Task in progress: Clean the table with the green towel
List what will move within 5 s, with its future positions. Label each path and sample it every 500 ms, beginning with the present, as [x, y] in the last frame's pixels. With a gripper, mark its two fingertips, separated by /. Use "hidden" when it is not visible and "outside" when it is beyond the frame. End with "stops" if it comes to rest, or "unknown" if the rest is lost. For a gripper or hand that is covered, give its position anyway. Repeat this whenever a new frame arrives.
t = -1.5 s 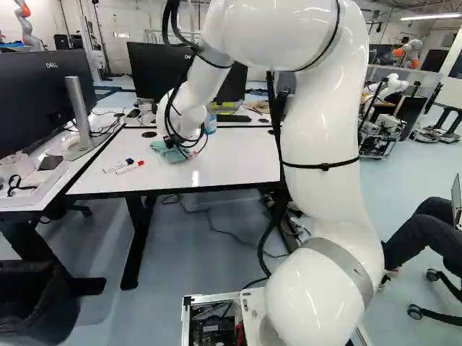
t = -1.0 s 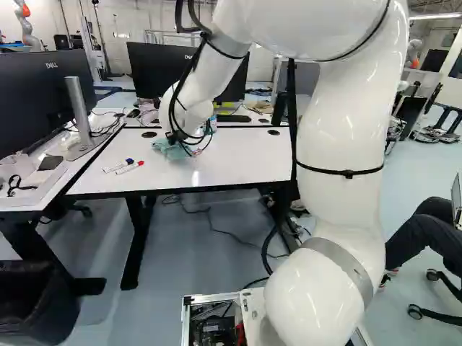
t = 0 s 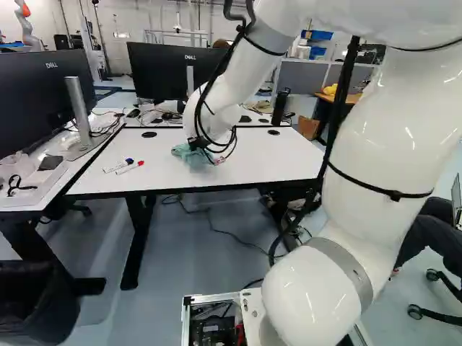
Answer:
green towel: [192, 154] [193, 149] [194, 143] [193, 139] [188, 136] [183, 133] [182, 137] [182, 142] [183, 143] [184, 142] [182, 140]
robot's right gripper: [192, 151]/[196, 150] [196, 152]/[200, 151] [196, 141]/[200, 141] [190, 134]/[195, 133] [183, 130]/[187, 130] [179, 129]/[183, 128] [180, 134]/[184, 134] [181, 140]/[185, 139] [182, 143]/[185, 142] [184, 141]/[188, 141] [180, 139]/[183, 138]

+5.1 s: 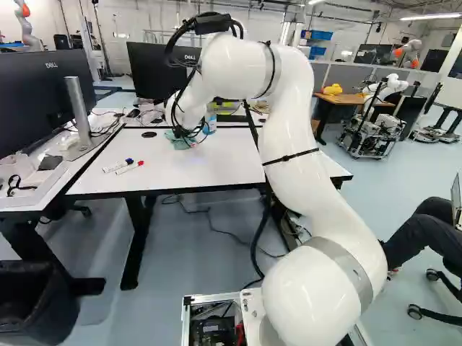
green towel: [181, 139] [177, 142] [178, 144] [185, 145] [189, 143] [184, 142] [177, 144] [178, 148] [181, 149] [183, 147] [190, 148]
robot's right gripper: [178, 139]/[181, 138] [171, 142]/[174, 141] [175, 145]/[179, 144] [185, 146]/[189, 145] [189, 143]/[193, 142] [180, 142]/[184, 141] [172, 144]/[175, 143] [174, 148]/[178, 147] [179, 149]/[183, 148] [181, 143]/[185, 142] [189, 145]/[193, 145]

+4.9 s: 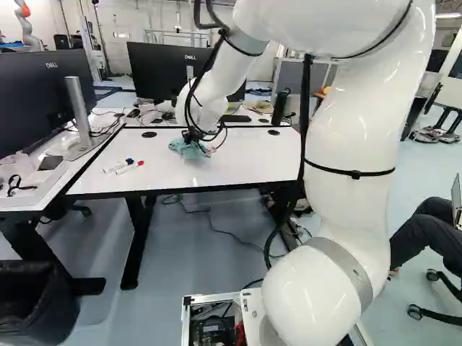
green towel: [188, 148] [197, 151] [206, 154] [213, 155] [219, 155] [225, 155] [226, 161] [227, 167] stops
robot's right gripper: [187, 145]/[191, 144] [197, 148]/[201, 147] [208, 151]/[212, 150] [208, 151]/[212, 150] [213, 149]/[218, 148] [225, 151]/[229, 151] [218, 151]/[237, 149] [215, 151]/[243, 148] [225, 151]/[254, 150] [237, 151]/[266, 151] [237, 151]/[266, 151]

